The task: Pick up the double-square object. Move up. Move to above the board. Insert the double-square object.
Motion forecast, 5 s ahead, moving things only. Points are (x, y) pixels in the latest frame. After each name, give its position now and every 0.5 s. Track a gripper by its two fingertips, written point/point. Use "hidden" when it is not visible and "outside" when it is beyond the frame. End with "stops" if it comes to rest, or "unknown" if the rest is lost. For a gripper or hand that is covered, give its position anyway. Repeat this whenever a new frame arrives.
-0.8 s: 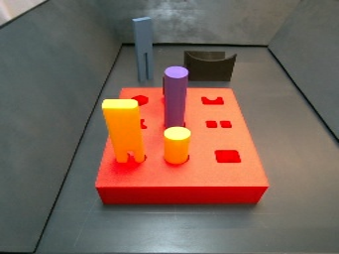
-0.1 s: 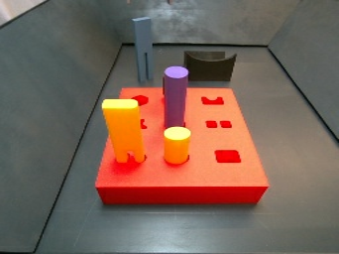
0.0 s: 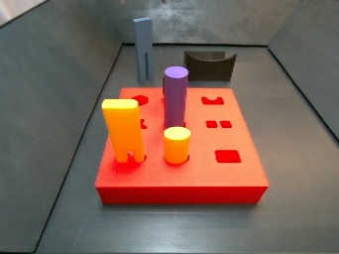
blue double-square peg: (144, 49) (144, 49) (144, 49) (144, 49) (143, 49) (143, 50) (142, 50) (141, 37) (124, 20) (111, 6) (131, 6)
gripper: (164, 4)/(128, 4) (158, 12)/(123, 14) (167, 24)/(133, 26) (158, 30)/(126, 34) (157, 32)/(125, 36) (149, 32)/(134, 34) (149, 33)/(135, 35) (149, 21)/(134, 23) outside outside outside

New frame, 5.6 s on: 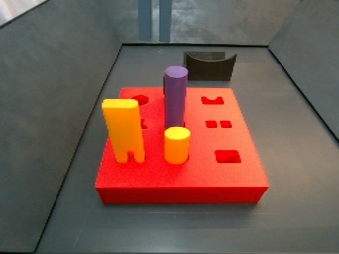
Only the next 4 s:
blue double-square peg: (155, 5) (168, 6) (199, 10) (221, 15) (240, 23) (246, 38) (243, 59) (240, 75) (233, 87)
gripper: outside outside outside outside outside (274, 6)/(242, 6) (263, 41)/(235, 41) (256, 58)/(230, 57) (247, 64)/(222, 64)

